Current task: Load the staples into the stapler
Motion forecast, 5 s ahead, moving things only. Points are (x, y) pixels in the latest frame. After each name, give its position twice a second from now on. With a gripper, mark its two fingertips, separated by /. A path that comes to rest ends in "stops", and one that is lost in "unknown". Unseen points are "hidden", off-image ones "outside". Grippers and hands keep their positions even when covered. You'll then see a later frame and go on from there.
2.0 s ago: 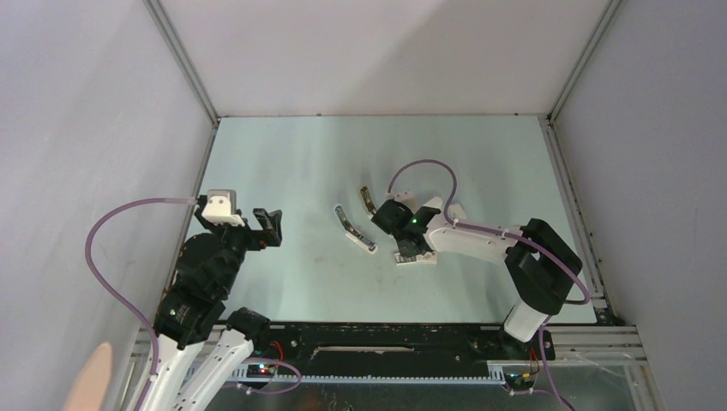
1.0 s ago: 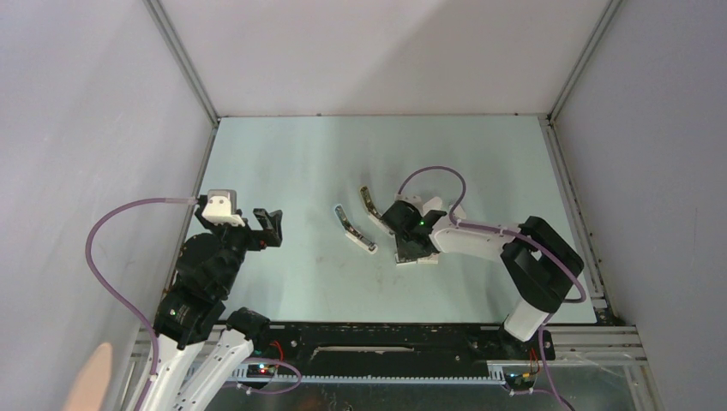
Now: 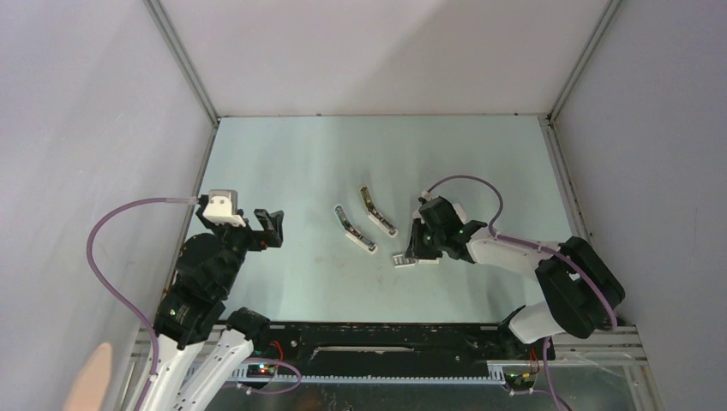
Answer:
robot's right gripper: (407, 255)/(411, 255) (402, 253)/(408, 252) (401, 255)/(408, 253) (402, 256)/(408, 255) (402, 257)/(408, 255) (401, 255)/(404, 255) (400, 257)/(404, 255) (400, 258)/(404, 256) (394, 253)/(397, 252) (390, 223)/(392, 222) (383, 219)/(385, 217)

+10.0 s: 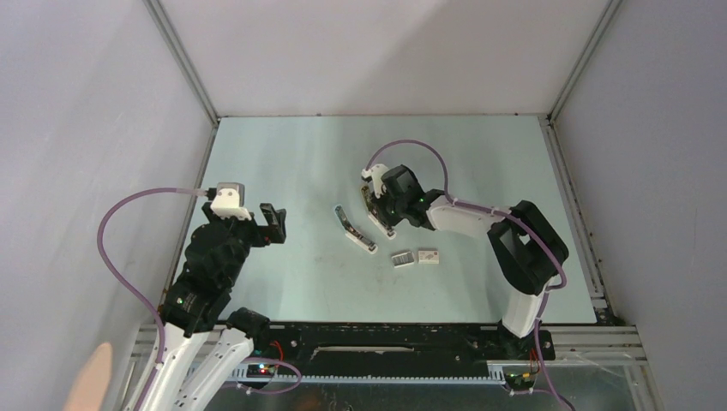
robot's left gripper: (247, 209)/(283, 209) (247, 209)/(283, 209) (247, 209)/(283, 209) (247, 209)/(283, 209) (247, 209)/(283, 209) (247, 209)/(283, 209) (247, 209)/(284, 209) (248, 209)/(285, 210) (252, 209)/(288, 210) (276, 213)/(309, 210) (306, 209)/(333, 203)
robot's right gripper: (380, 217)/(382, 216) (379, 215)/(381, 213) (381, 218)/(383, 217) (381, 219)/(383, 218) (378, 221)/(387, 215) (377, 206)/(386, 200) (379, 212)/(389, 206) (387, 222)/(397, 216) (370, 238)/(379, 229) (367, 247)/(375, 239) (367, 247)/(372, 241)

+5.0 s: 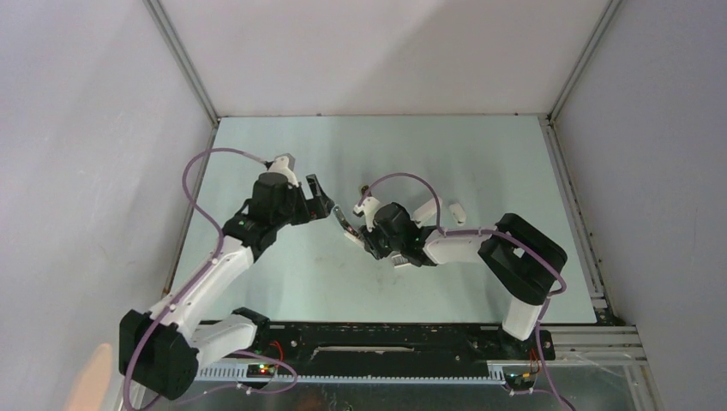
light blue stapler: (354, 230) (354, 233) (355, 233) (359, 236) hidden hidden (358, 236) (358, 236) (359, 236) hidden (486, 219)
robot's left gripper: (304, 209)/(332, 203) (325, 210)/(341, 204) (332, 209)/(341, 207) (349, 221)/(361, 220) (318, 222)/(343, 219) (250, 228)/(282, 226) (249, 234)/(283, 239) stops
robot's right gripper: (367, 247)/(372, 241) (363, 245)/(369, 240) (362, 244)/(367, 239) (362, 244)/(367, 239) (363, 255)/(375, 244) (364, 256)/(383, 241) (357, 241)/(373, 227) (364, 239)/(369, 234) (364, 243)/(369, 238) (396, 224)/(403, 220) (488, 223)/(497, 223)

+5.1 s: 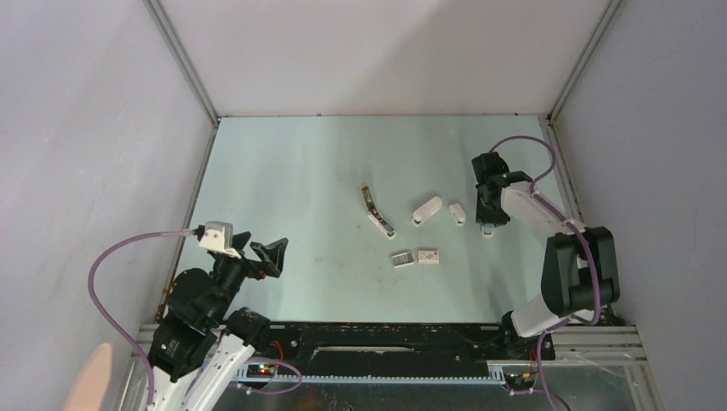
beige stapler: (378, 213) (378, 213) (378, 213) (377, 213) (362, 224) (343, 239) (344, 240) (344, 241) (346, 244) (350, 249) hidden
robot's left gripper: (251, 232)/(285, 237) (252, 231)/(286, 237) (252, 231)/(286, 236) (254, 231)/(288, 235) (257, 231)/(290, 230) (280, 230)/(306, 220) (293, 222)/(316, 210) (314, 210)/(325, 203) (335, 214)/(338, 212) (338, 232)/(344, 229) (295, 222)/(316, 214)
robot's right gripper: (486, 223)/(494, 224) (466, 214)/(490, 214) (394, 223)/(416, 213) (382, 231)/(393, 224) (370, 241)/(373, 238) (355, 255)/(359, 250) (354, 258)/(359, 252) (356, 257)/(358, 253) (355, 256)/(358, 253) (355, 259)/(361, 252) (364, 273)/(379, 256)

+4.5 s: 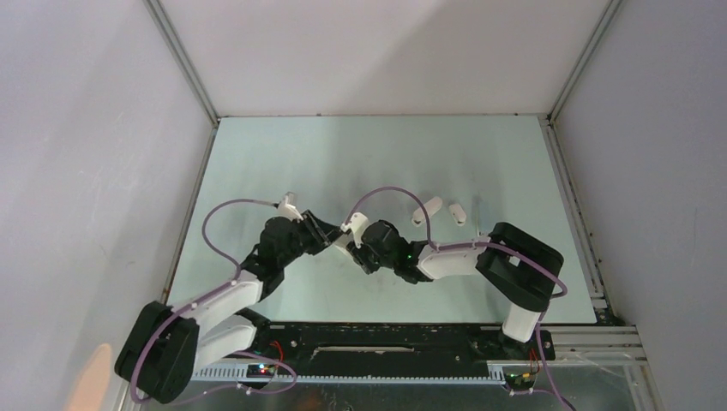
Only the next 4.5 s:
beige stapler: (350, 249) hidden hidden (351, 250) (351, 250) (351, 250) (368, 238) (472, 195) (505, 216) (500, 220)
robot's left gripper: (338, 232)/(344, 229) (294, 222)/(315, 214) (244, 227)/(277, 229) (246, 234)/(280, 240) stops
robot's right gripper: (355, 259)/(361, 252) (364, 273)/(379, 256) (354, 258)/(369, 242) (352, 250)/(356, 245) (345, 251)/(351, 244) (347, 255)/(360, 241) (361, 250)/(367, 244) (476, 197)/(486, 197) (501, 219)/(510, 221) (498, 207)/(526, 217)

